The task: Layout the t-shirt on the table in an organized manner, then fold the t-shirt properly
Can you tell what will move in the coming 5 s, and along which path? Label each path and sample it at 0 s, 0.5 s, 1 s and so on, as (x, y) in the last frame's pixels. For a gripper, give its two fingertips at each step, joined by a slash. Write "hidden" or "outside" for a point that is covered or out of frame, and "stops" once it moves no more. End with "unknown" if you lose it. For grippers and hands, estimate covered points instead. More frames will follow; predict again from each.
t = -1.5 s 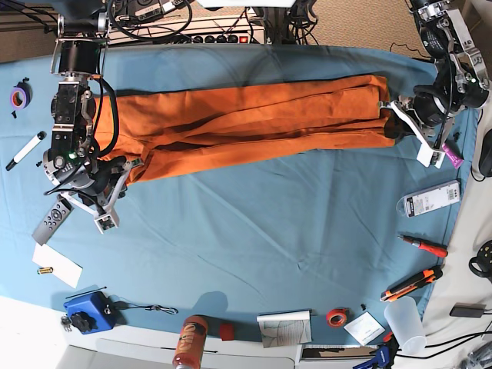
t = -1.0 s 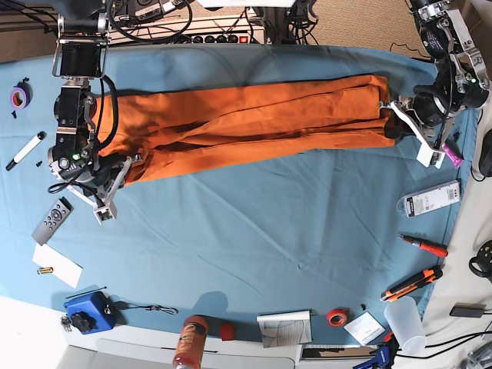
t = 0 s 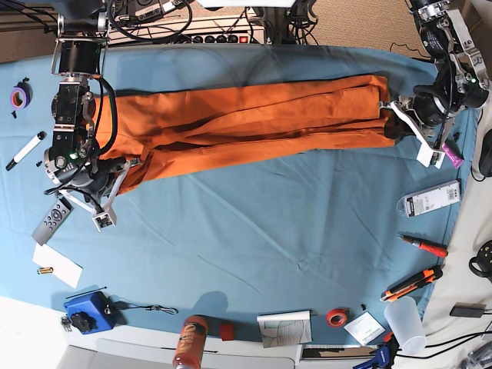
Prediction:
robot's left gripper: (391, 140)/(390, 140) (390, 138)/(389, 138) (387, 126)/(386, 125) (387, 114)/(386, 114) stops
robot's right gripper: (115, 183)/(114, 183) (122, 166)/(121, 167) (105, 162)/(105, 162) (84, 142)/(84, 142) (85, 129)/(84, 129) (92, 142)/(81, 146) (122, 149)/(112, 154) (114, 154)/(114, 154) (114, 156)/(113, 156) (119, 153)/(110, 159) (136, 138)/(128, 145)

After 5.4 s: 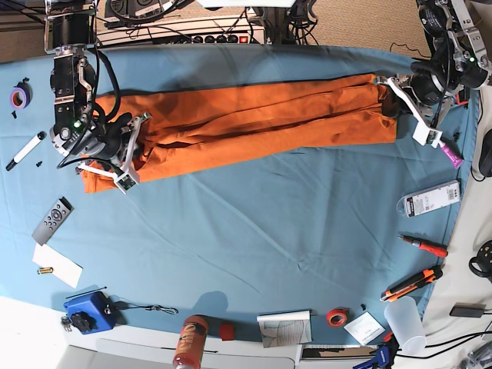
orange t-shirt: (230, 129) (230, 129) (229, 126) (226, 125) (226, 125) (226, 125) (226, 126) (225, 127) (259, 129) (248, 128) (223, 128)
robot's left gripper: (388, 118)/(387, 118) (388, 118)/(387, 118) (380, 107)/(379, 106) (382, 103)/(375, 102) (395, 101)/(373, 97) (412, 134)/(388, 132) (384, 99)/(366, 100) (368, 98)/(366, 98) (425, 126)/(422, 126) (394, 119)/(391, 117) (319, 135)/(316, 132)
robot's right gripper: (136, 145)/(132, 148) (116, 151)/(115, 152) (102, 154)/(101, 154) (105, 122)/(104, 123) (113, 117)/(105, 123) (68, 142)/(59, 145) (63, 148)/(54, 151) (63, 149)/(54, 151) (59, 158)/(50, 160) (79, 160)/(70, 161) (80, 158)/(70, 160)

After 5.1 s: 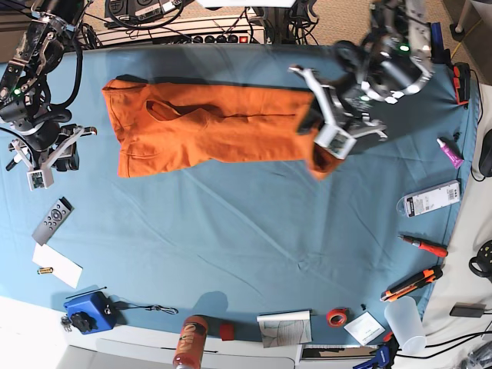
orange t-shirt: (218, 128) (217, 126) (217, 126) (217, 126) (217, 126) (217, 126) (217, 126) (201, 132) (161, 146) (150, 151) (164, 149)
robot's left gripper: (301, 137)/(297, 134) (253, 125)/(250, 122) (260, 157)/(242, 144) (306, 131)/(300, 129) (304, 144)/(298, 141) (304, 143)/(298, 140) (304, 144)/(298, 141) (304, 144)/(297, 141) (307, 141)/(300, 138) (333, 138)/(326, 137) (383, 134)/(377, 134)
robot's right gripper: (80, 158)/(70, 160) (80, 158)/(70, 160) (79, 159)/(70, 161) (80, 160)/(71, 161) (85, 157)/(62, 161) (112, 145)/(94, 148) (148, 121)/(137, 121) (154, 126)/(149, 126) (93, 167)/(91, 167) (71, 172)/(69, 172) (134, 161)/(132, 163)

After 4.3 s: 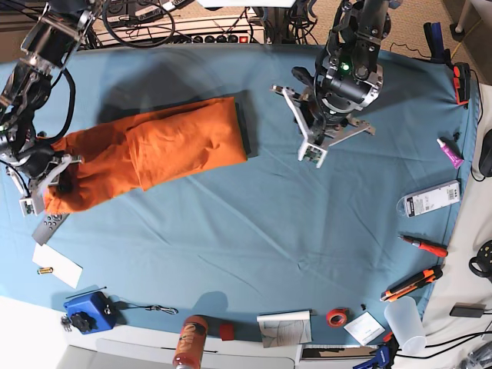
orange t-shirt: (145, 152) (159, 150) (173, 147) (187, 145) (187, 141) (188, 137) stops
robot's left gripper: (310, 139)/(304, 137) (373, 136)/(366, 136) (384, 134)/(377, 134) (377, 136)/(371, 136) (374, 141)/(368, 140) (343, 150)/(337, 148) (239, 159)/(233, 153) (202, 160)/(197, 154) (220, 155)/(215, 151) (227, 170)/(204, 156) (244, 153)/(216, 147)
robot's right gripper: (72, 180)/(70, 180) (100, 171)/(98, 171) (163, 150)/(161, 152) (192, 148)/(190, 149) (222, 128)/(213, 137) (188, 180)/(187, 181) (146, 171)/(146, 171) (178, 151)/(178, 151) (167, 161)/(167, 161) (135, 176)/(134, 176) (130, 173)/(130, 173)

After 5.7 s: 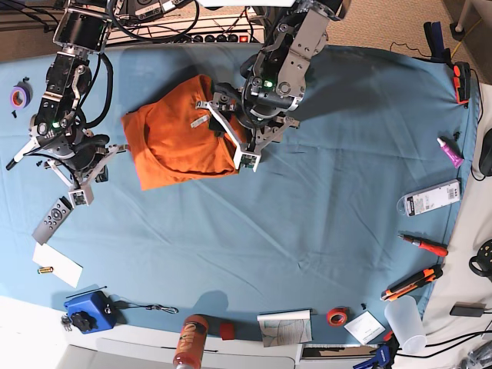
orange t-shirt: (184, 135) (181, 136) (182, 133) (218, 131) (260, 156) (238, 174) (224, 191) (226, 200) (227, 200) stops
robot's left gripper: (246, 143)/(218, 138) (231, 135)/(216, 133) (226, 131)/(221, 130) (275, 141)/(272, 140) (322, 197)/(319, 195) (250, 226)/(249, 222) (224, 254)/(219, 241) (282, 278)/(281, 277) (345, 266)/(344, 265) (398, 219)/(397, 219) (407, 184)/(406, 184)
robot's right gripper: (108, 171)/(108, 171) (108, 169)/(108, 169) (104, 174)/(104, 174) (87, 179)/(86, 179) (87, 179)/(86, 179) (87, 176)/(87, 176) (87, 174)/(86, 174) (98, 180)/(98, 180) (171, 189)/(171, 189) (220, 197)/(220, 197) (198, 211)/(198, 211)

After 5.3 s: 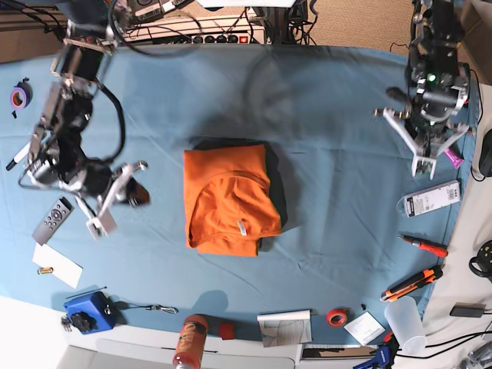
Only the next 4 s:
robot's left gripper: (416, 152)/(415, 152) (431, 104)/(430, 104) (426, 51)/(425, 50) (419, 7)/(418, 7) outside outside outside outside outside
robot's right gripper: (149, 193)/(149, 193) (155, 112)/(154, 112) (164, 23)/(163, 24) outside outside outside outside outside (171, 4)/(171, 5)

